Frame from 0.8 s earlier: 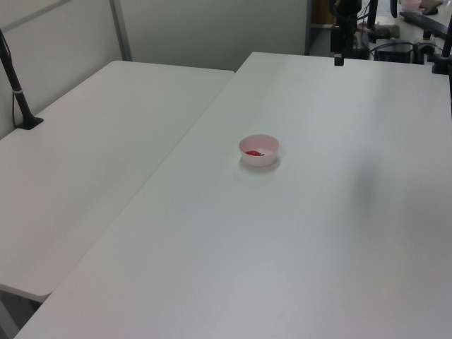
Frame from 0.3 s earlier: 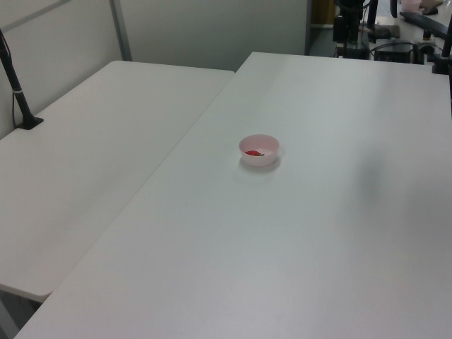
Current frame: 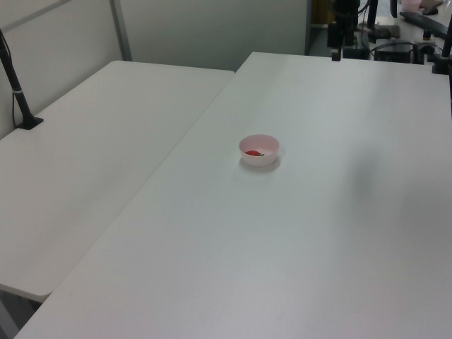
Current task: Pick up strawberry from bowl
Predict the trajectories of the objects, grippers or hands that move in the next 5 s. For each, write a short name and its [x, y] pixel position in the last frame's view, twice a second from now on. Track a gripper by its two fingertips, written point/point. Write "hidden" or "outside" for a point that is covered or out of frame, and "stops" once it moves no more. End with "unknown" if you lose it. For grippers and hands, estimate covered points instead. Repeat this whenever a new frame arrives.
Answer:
red strawberry: [254, 155] [254, 155] [254, 155] [254, 155] [254, 155] [259, 153] [261, 137] [277, 115] [297, 110] [307, 115] [309, 117]
gripper: [348, 46]/[336, 61] [318, 70]/[295, 81] [292, 109]/[266, 115] [271, 136]/[249, 137] [266, 149]/[246, 151] [267, 158]/[251, 160] [261, 141]/[248, 142] [281, 116]/[272, 122] [307, 106]/[299, 112] [314, 113]/[304, 122] [310, 88]/[296, 103]

